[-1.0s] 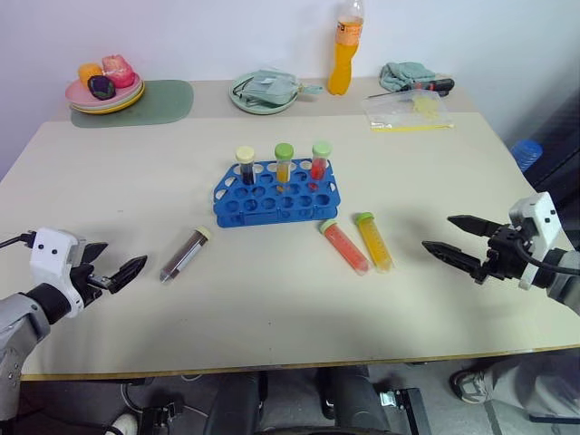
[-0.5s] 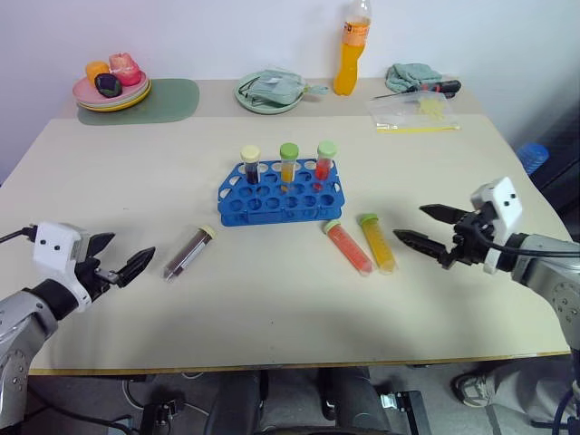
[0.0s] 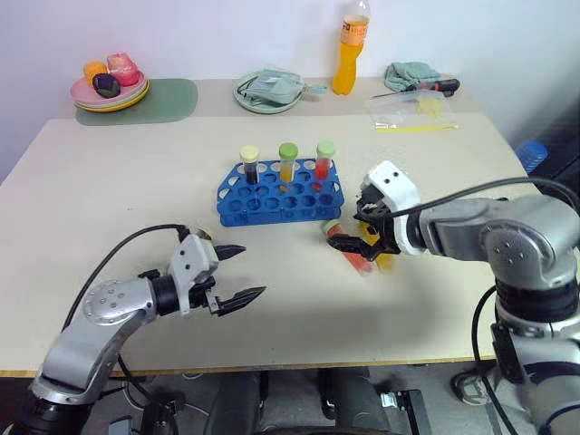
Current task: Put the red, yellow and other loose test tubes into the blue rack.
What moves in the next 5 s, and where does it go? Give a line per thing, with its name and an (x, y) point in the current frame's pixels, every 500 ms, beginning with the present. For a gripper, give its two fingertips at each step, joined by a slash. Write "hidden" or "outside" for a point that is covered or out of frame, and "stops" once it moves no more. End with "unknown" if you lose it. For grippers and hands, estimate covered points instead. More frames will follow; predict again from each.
red test tube with pale green cap: (348, 247) (344, 247) (336, 243) (306, 160) (310, 167) (314, 173) (314, 175) (316, 181) (317, 186) stops
yellow test tube with green cap: (377, 243) (373, 241) (371, 240) (367, 240) hidden hidden hidden hidden (367, 240) (372, 240) (319, 217)
dark test tube with cream cap: (188, 254) (183, 256) (180, 256) (178, 256) stops
left gripper: (266, 287)/(246, 248) (274, 295)/(253, 258) (272, 291)/(249, 254) (266, 269)/(240, 237) (271, 264)/(244, 234) (269, 263)/(241, 233) (269, 265)/(243, 233) (277, 269)/(252, 235) (284, 274)/(261, 237) (290, 280)/(266, 244) (274, 274)/(247, 241)
right gripper: (327, 240)/(357, 216) (329, 254)/(357, 231) (328, 247)/(344, 235) (295, 164)/(316, 154) (297, 165)/(319, 160) (303, 172)/(322, 166) (311, 182)/(332, 175) (331, 205)/(355, 194) (351, 227)/(379, 213) (361, 239)/(377, 226) (310, 224)/(325, 208)

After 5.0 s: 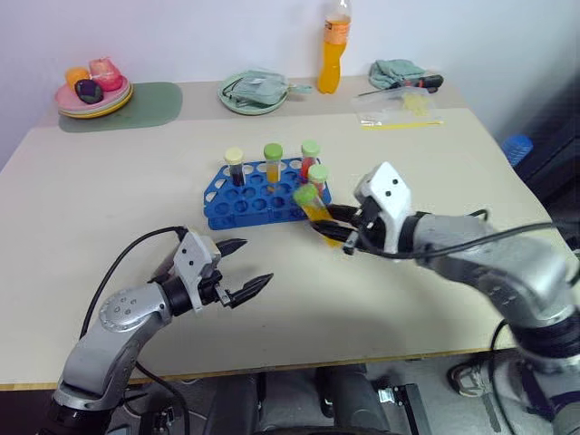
red test tube with pale green cap: (315, 188) hidden hidden (315, 188) (315, 188) (317, 188) (320, 188) (324, 188) stops
yellow test tube with green cap: (319, 217) (272, 175) (275, 180) (277, 185) (277, 190) (278, 192) (282, 192) (285, 192) stops
dark test tube with cream cap: (175, 257) (178, 256) (176, 257) (175, 257) (176, 257) (176, 257) (190, 244) (217, 214) (245, 184) (252, 181) (251, 192)
left gripper: (274, 274)/(247, 241) (262, 266)/(235, 237) (262, 266)/(235, 237) (263, 266)/(235, 237) (210, 251)/(180, 228) (195, 255)/(170, 237) (201, 248)/(183, 235) (229, 215)/(209, 206) (256, 181)/(236, 176) (264, 181)/(243, 176) (277, 186)/(233, 179)
right gripper: (310, 224)/(325, 208) (261, 176)/(280, 166) (261, 179)/(284, 169) (260, 183)/(288, 173) (267, 232)/(281, 195) (273, 266)/(274, 217) (277, 264)/(287, 219) (285, 250)/(301, 212) (294, 236)/(316, 204) (298, 231)/(322, 202) (299, 233)/(323, 204)

